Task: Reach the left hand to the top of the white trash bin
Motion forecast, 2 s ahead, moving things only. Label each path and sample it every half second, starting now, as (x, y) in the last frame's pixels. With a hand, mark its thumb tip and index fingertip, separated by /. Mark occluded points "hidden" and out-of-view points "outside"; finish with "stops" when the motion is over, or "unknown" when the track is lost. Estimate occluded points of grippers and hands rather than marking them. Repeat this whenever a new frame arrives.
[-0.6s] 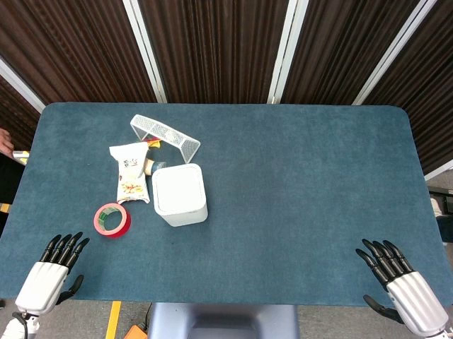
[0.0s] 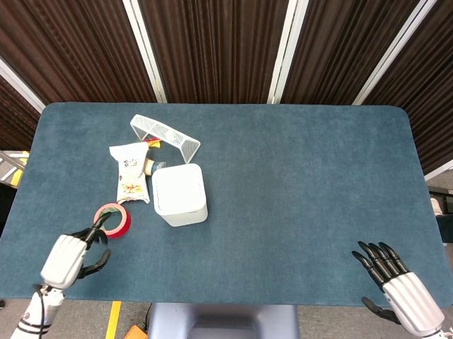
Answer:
left robot hand: (110, 250)/(111, 213) (152, 241)/(159, 204) (168, 237)/(177, 202) stops

